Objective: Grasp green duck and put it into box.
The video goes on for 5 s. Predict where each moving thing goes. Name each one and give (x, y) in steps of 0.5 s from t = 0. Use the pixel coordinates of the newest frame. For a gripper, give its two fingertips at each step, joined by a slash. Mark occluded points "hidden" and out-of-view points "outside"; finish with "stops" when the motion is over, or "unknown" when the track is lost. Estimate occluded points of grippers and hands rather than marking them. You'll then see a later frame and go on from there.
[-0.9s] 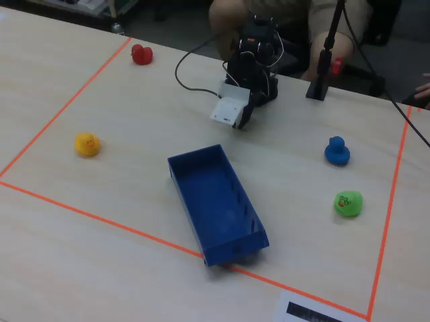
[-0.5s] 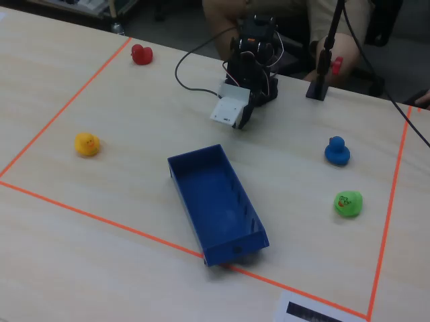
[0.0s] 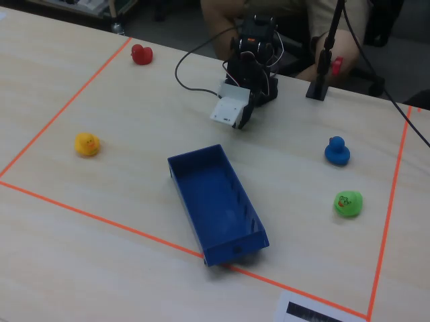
gripper: (236, 128)/(236, 128) (236, 128)/(236, 128) (236, 128)/(236, 128) (235, 128)/(235, 128) (235, 128)/(236, 128) (236, 111)/(238, 111) (304, 129)/(327, 131) (320, 177)/(349, 181) (336, 185)/(368, 189) (337, 196)/(368, 201) (332, 204)/(355, 209)

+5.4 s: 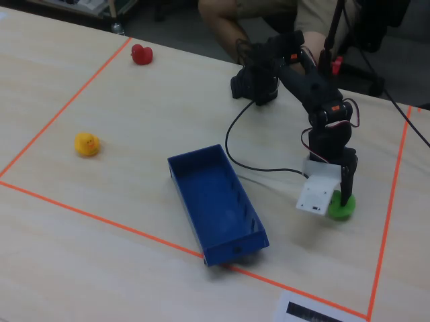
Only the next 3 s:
green rubber duck: (341, 205) (301, 199) (261, 193) (221, 187) (227, 202) (228, 207) (227, 206)
gripper: (330, 205)/(336, 207) (282, 166)/(287, 167) (238, 179)/(243, 181) (211, 187)/(219, 190) (222, 139)/(225, 140) (232, 105)/(232, 105) (236, 128)/(236, 128)

